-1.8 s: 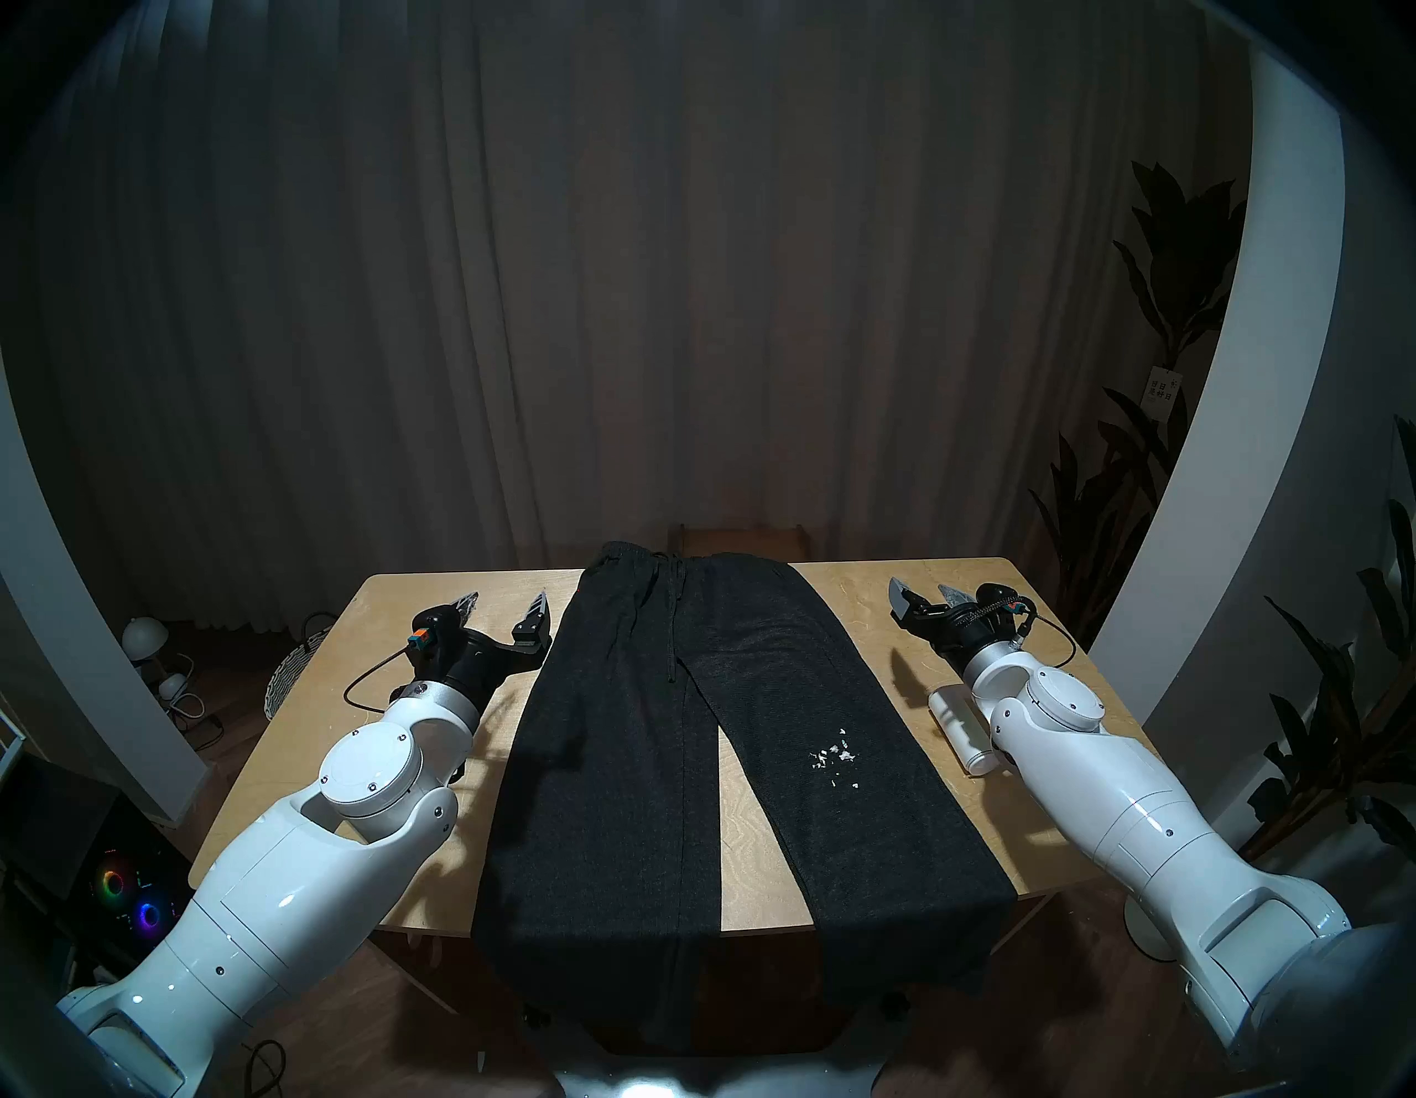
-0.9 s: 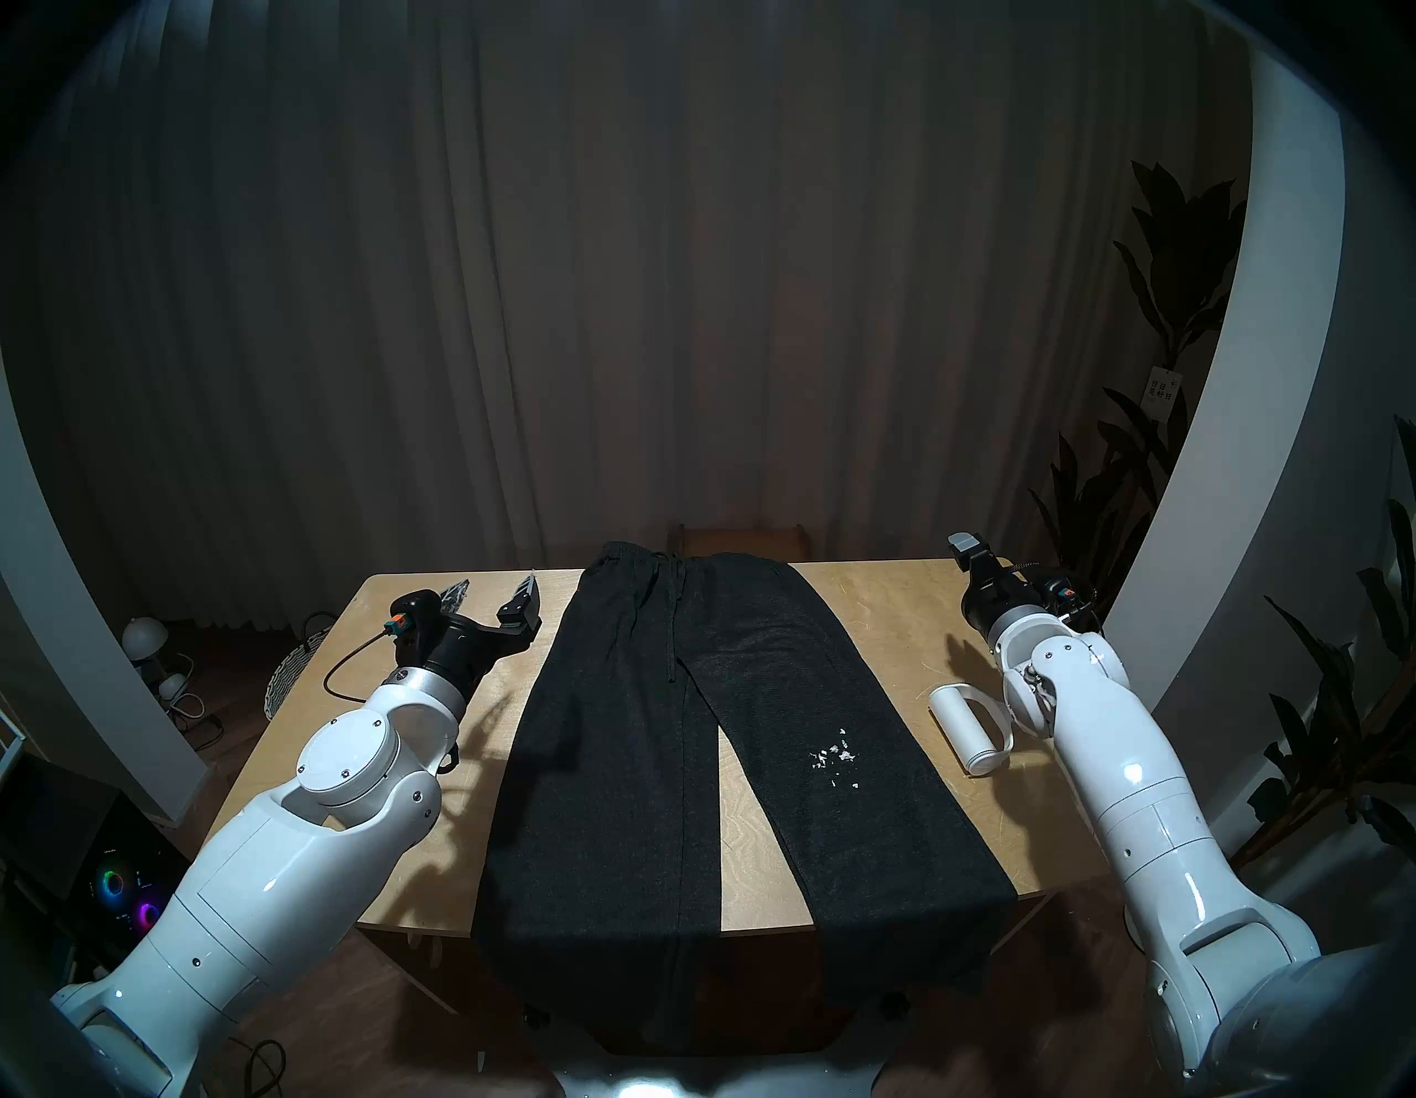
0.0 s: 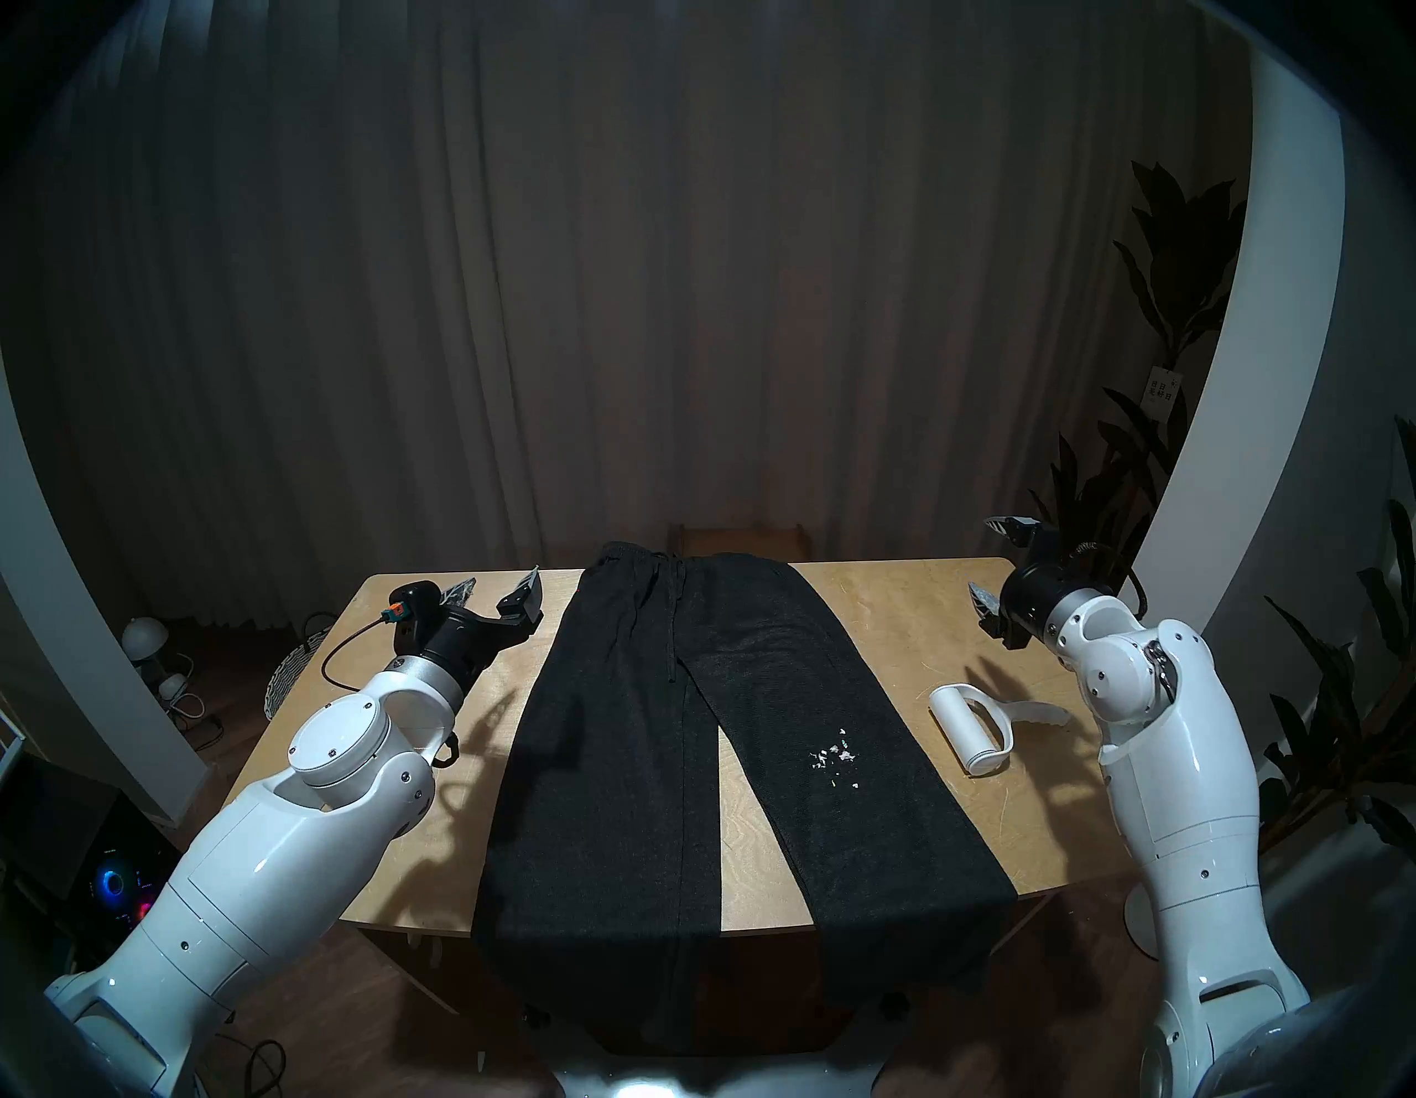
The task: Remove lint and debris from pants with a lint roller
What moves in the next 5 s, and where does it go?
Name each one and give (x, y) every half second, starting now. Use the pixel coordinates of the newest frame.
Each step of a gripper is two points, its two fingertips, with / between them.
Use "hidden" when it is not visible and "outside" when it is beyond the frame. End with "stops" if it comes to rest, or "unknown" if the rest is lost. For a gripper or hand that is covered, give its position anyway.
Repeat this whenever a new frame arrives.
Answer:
robot's left gripper: (478, 581)/(535, 574) (490, 588)/(546, 581) (529, 591)/(586, 588) (543, 580)/(599, 579) (552, 584)/(609, 583) (541, 580)/(598, 578) (523, 577)/(581, 574) stops
robot's right gripper: (970, 581)/(986, 523) (1042, 621)/(1062, 560) (1091, 701)/(1106, 635) (1082, 751)/(1094, 689) (1059, 756)/(1068, 699) (1039, 739)/(1043, 684) (1022, 722)/(1027, 668) (1014, 709)/(1019, 659) (1010, 699)/(1014, 653) (1009, 697)/(1011, 660) (1021, 692)/(1022, 680)

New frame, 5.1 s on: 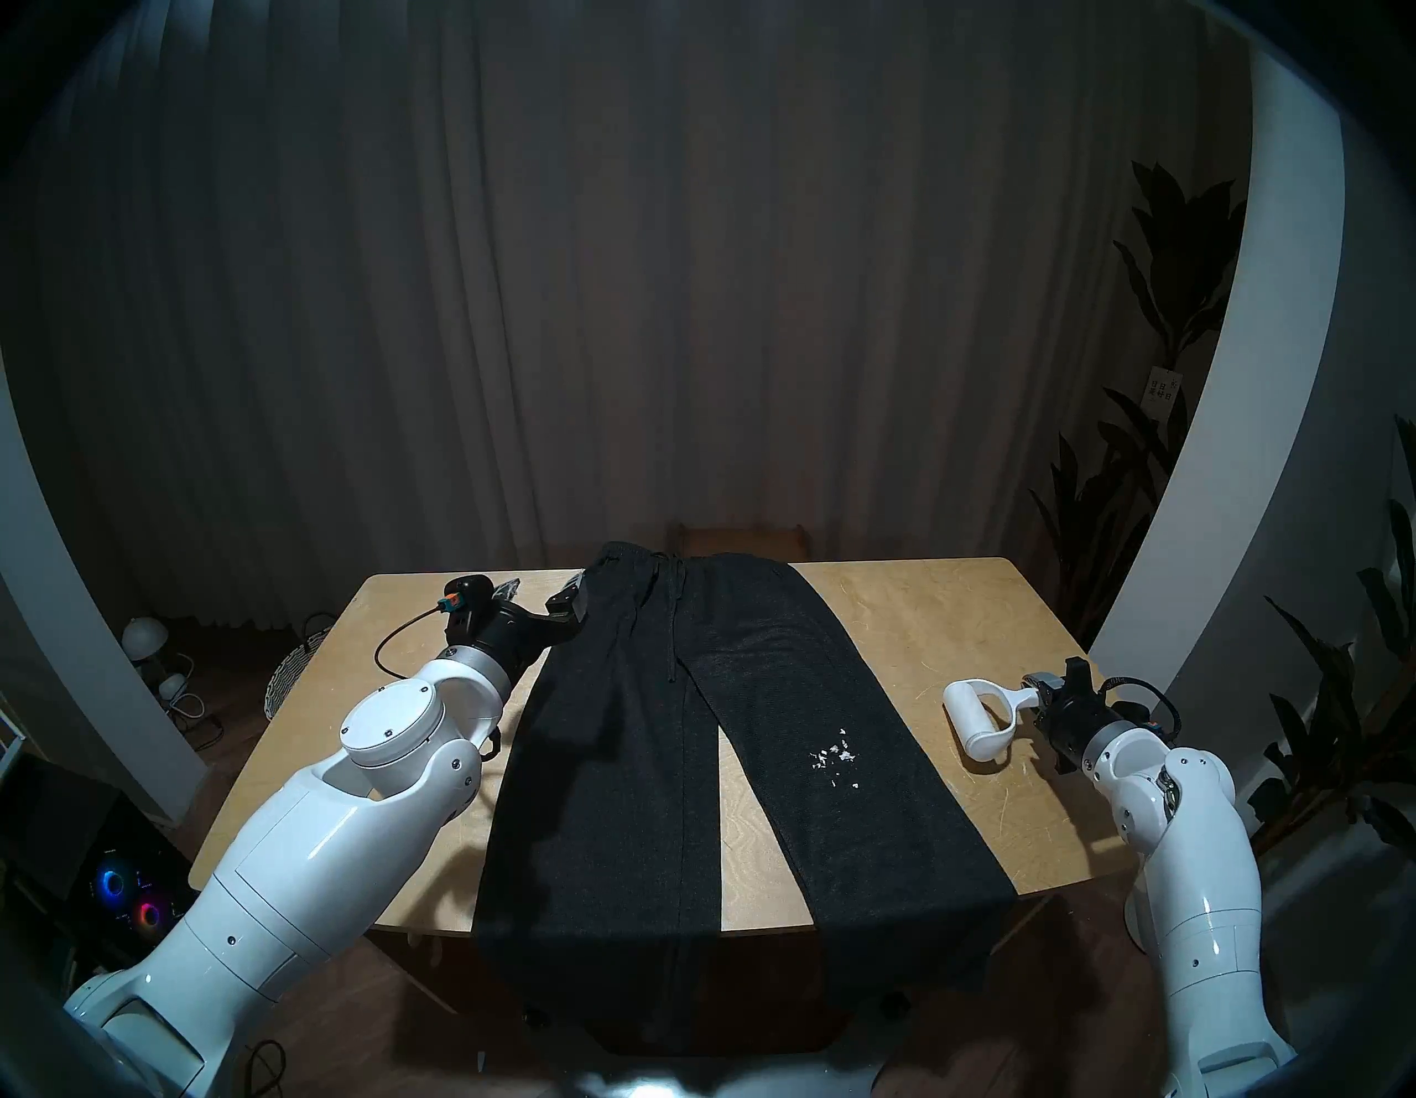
white lint roller: (998, 713) (960, 664) (923, 642) (913, 670) (909, 681) (900, 680) (888, 673) (885, 680) (883, 697) (876, 711) (860, 735)
robot's left gripper: (522, 581)/(579, 576) (529, 594)/(587, 595) (562, 604)/(624, 622) (592, 645)/(657, 668) (637, 671)/(703, 693) (663, 675)/(727, 700) (678, 692)/(745, 705) (670, 722)/(735, 730) (675, 711)/(739, 720) (695, 710)/(755, 728) (695, 714)/(752, 736)
robot's right gripper: (1020, 685)/(1021, 672) (979, 628)/(981, 618) (942, 599)/(944, 590) (931, 622)/(932, 613) (932, 628)/(934, 620) (903, 631)/(905, 623) (902, 617)/(904, 608) (904, 631)/(907, 622) (903, 649)/(906, 640) (895, 657)/(898, 649) (878, 681)/(880, 673)

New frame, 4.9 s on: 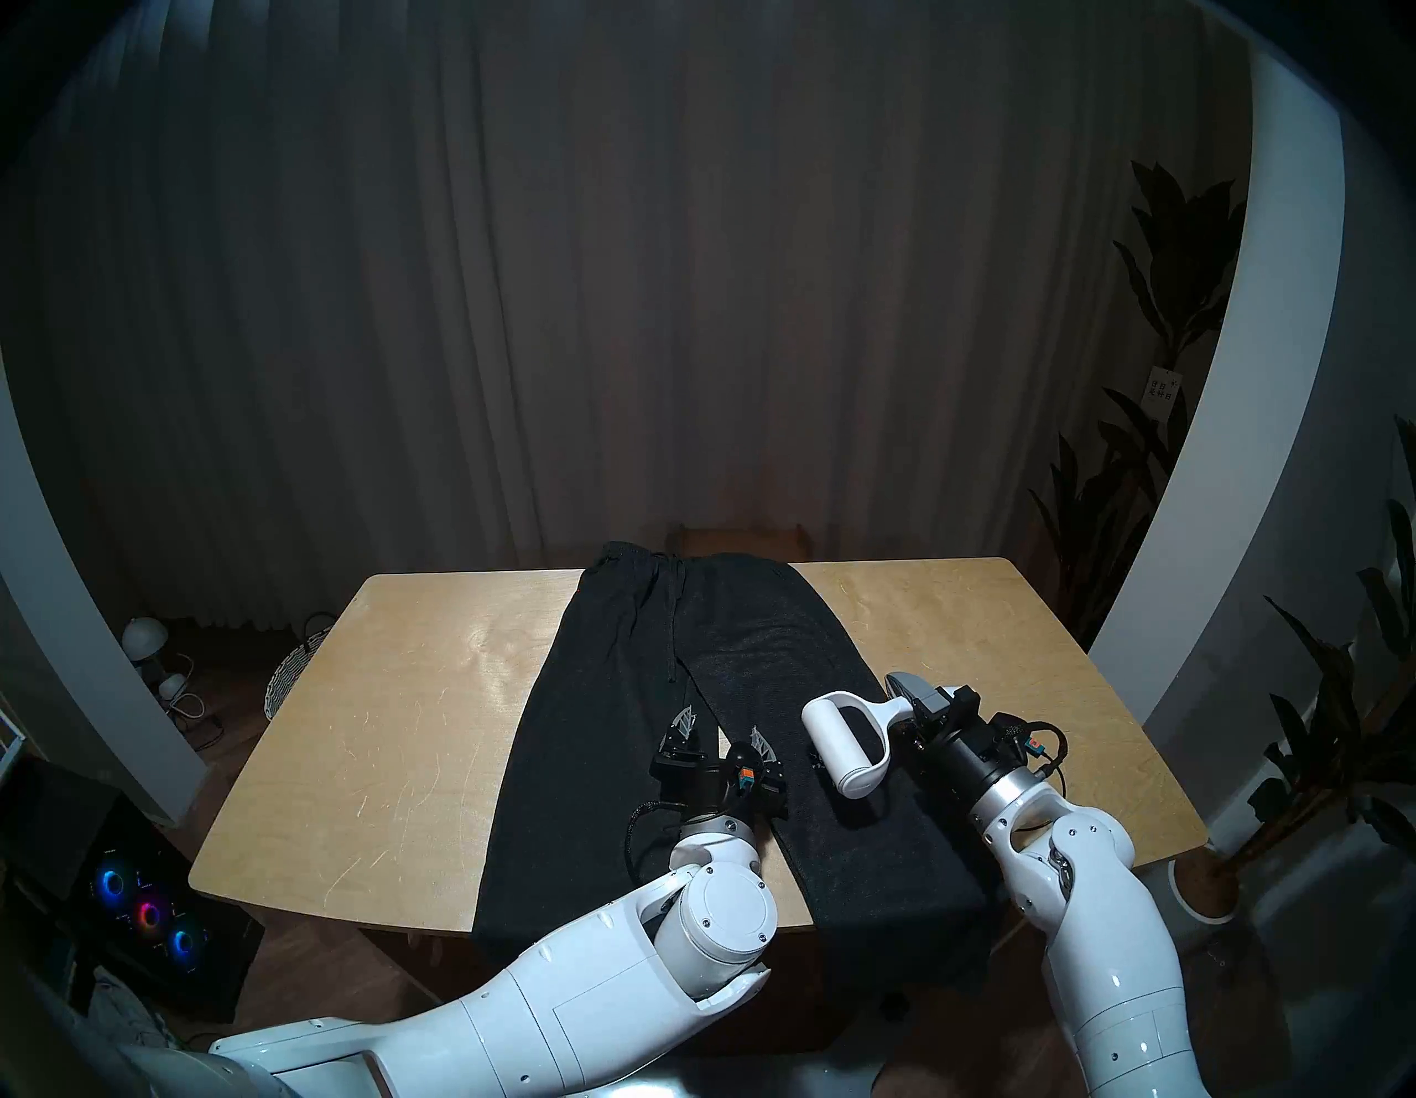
white lint roller: (865, 733) (841, 744) (842, 740) (843, 744) (842, 753) (841, 750) (838, 753) (829, 762) (818, 752) stops
robot's left gripper: (694, 713)/(752, 734) (687, 723)/(746, 745) (676, 723)/(735, 745) (676, 722)/(734, 745) (671, 725)/(730, 746) (672, 729)/(732, 751) (664, 728)/(725, 747) stops
robot's right gripper: (883, 679)/(885, 671) (860, 693)/(862, 686) (847, 676)/(849, 668) (863, 696)/(864, 688) (858, 701)/(859, 693) (858, 698)/(859, 690) (853, 694)/(855, 686) (842, 712)/(844, 704) (832, 692)/(834, 685) stops

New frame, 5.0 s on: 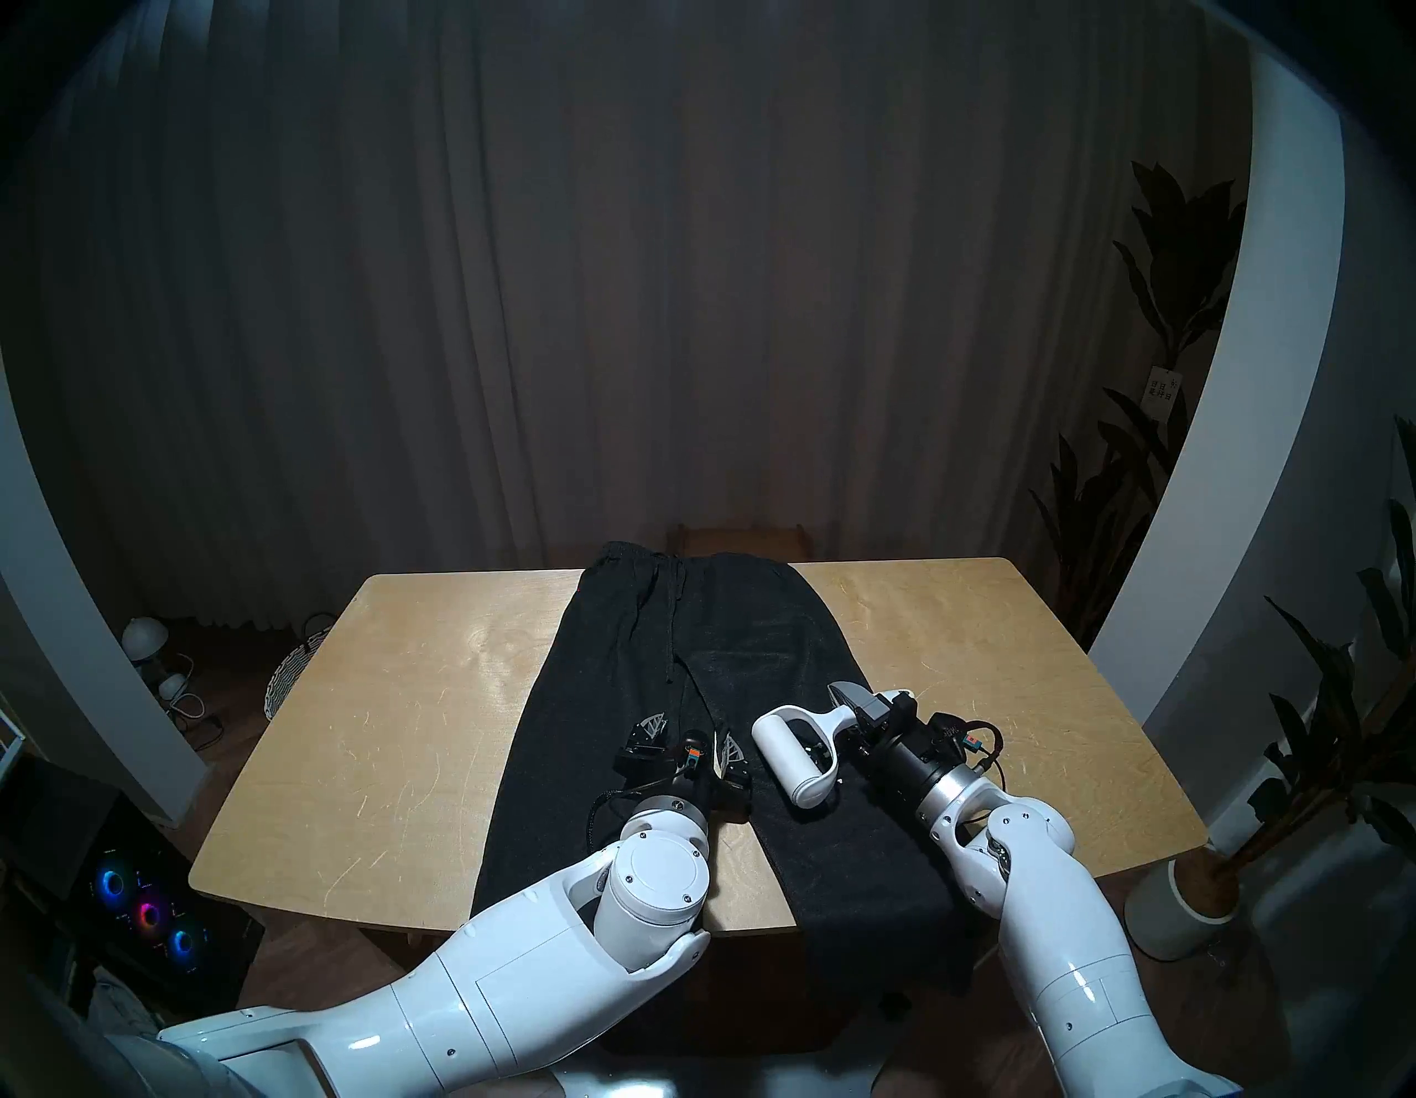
white lint roller: (814, 742) (814, 742) (812, 739) (812, 741) (833, 736) (869, 727) (904, 718) (940, 708) (960, 695) (979, 683) (978, 668)
robot's left gripper: (667, 720)/(725, 741) (667, 718)/(725, 738) (653, 716)/(711, 734) (652, 724)/(709, 743) (657, 723)/(713, 746) (663, 716)/(719, 739) (666, 713)/(722, 735) (667, 712)/(722, 734) (662, 697)/(720, 717) (628, 624)/(693, 636) (529, 577)/(594, 572)
robot's right gripper: (826, 689)/(828, 682) (821, 687)/(821, 681) (815, 685)/(813, 680) (813, 688)/(810, 683) (834, 690)/(831, 686) (874, 681)/(871, 677) (911, 669)/(908, 664) (949, 661)/(946, 657) (994, 656)/(992, 651) (1006, 638)/(1004, 633) (999, 607)/(1000, 601)

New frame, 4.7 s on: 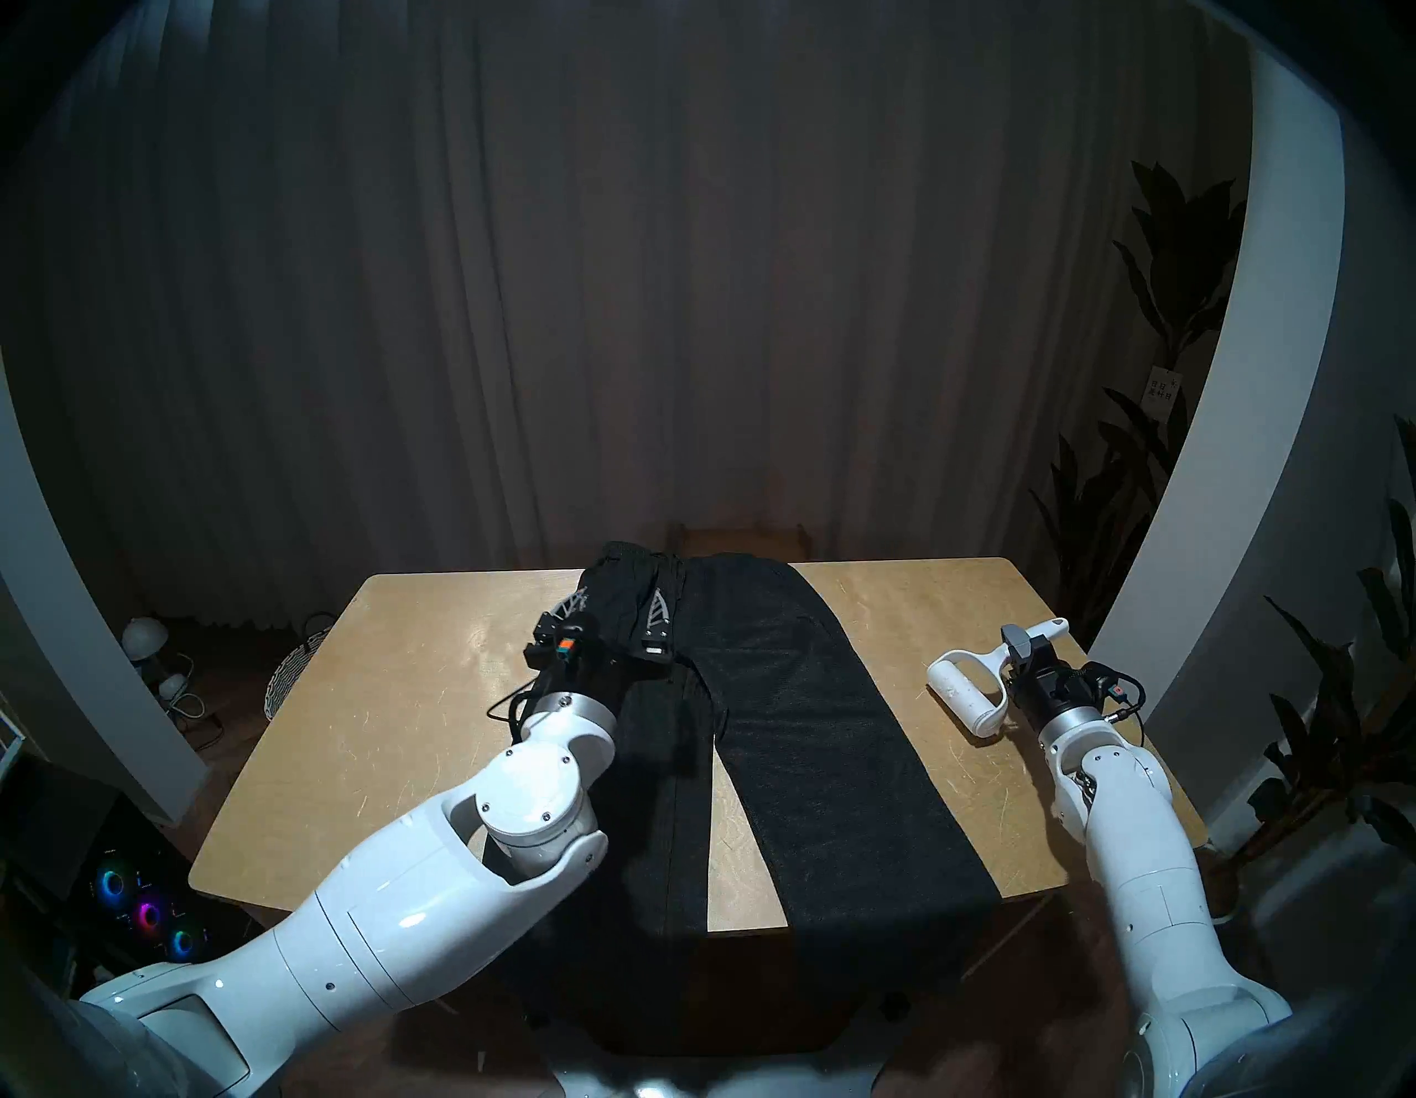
white lint roller: (987, 677) (972, 662) (958, 646) (954, 655) (956, 662) (958, 662) (964, 680) stops
robot's left gripper: (590, 593)/(657, 597) (493, 577)/(555, 564) (445, 582)/(498, 557) (444, 591)/(489, 561) (433, 597)/(474, 565) (431, 597)/(471, 565) (430, 596)/(470, 564) (468, 604)/(511, 581) (464, 608)/(509, 588) (465, 611)/(518, 603) (447, 591)/(504, 593)
robot's right gripper: (1000, 628)/(1000, 622) (995, 615)/(997, 610) (986, 634)/(990, 629) (976, 645)/(979, 638) (980, 656)/(982, 649) (988, 658)/(989, 652) (991, 666)/(991, 660) (1004, 677)/(999, 644) (1022, 708)/(1012, 657) (1042, 705)/(1032, 649) (1063, 619)/(1035, 566)

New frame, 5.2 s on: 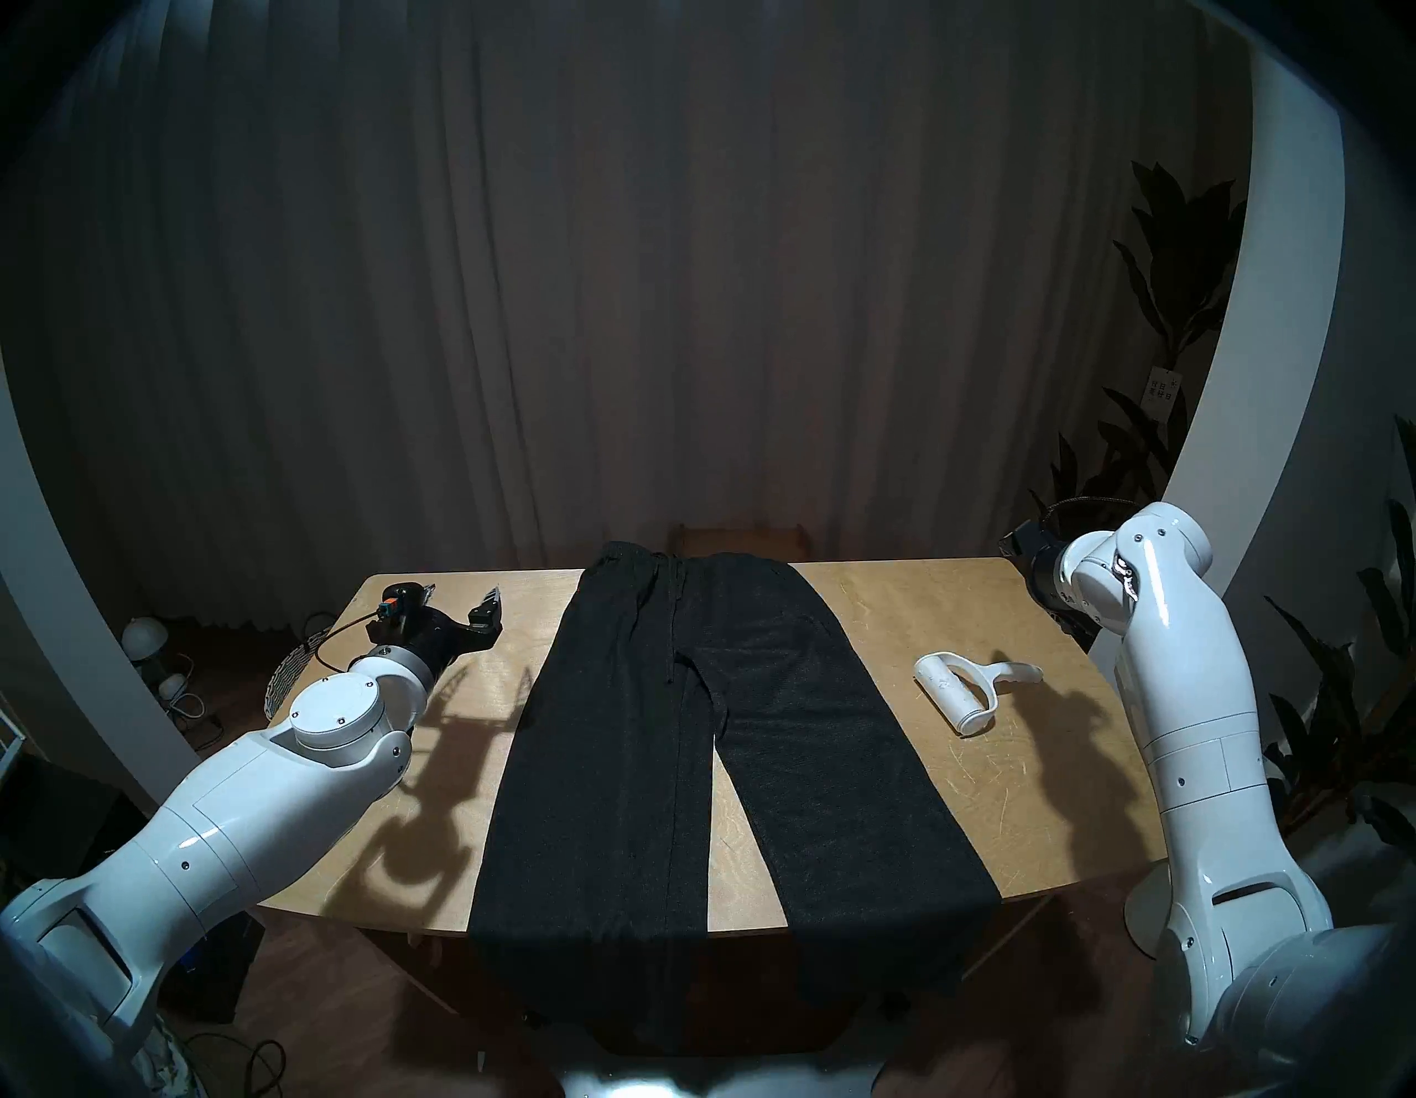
robot's left gripper: (437, 587)/(494, 590) (424, 578)/(482, 582) (423, 578)/(481, 583) (417, 562)/(475, 567) (413, 559)/(470, 565) (424, 559)/(480, 564) (425, 556)/(481, 561) (422, 562)/(478, 566) (425, 562)/(480, 566) (428, 551)/(483, 555) (426, 550)/(482, 554)
robot's right gripper: (1040, 603)/(1006, 555) (999, 597)/(960, 557) (971, 576)/(933, 541) (948, 573)/(911, 541) (936, 561)/(894, 542) (925, 552)/(878, 549) (907, 543)/(861, 555) (908, 519)/(862, 532) (911, 506)/(865, 514) (937, 525)/(891, 528) (933, 524)/(886, 525)

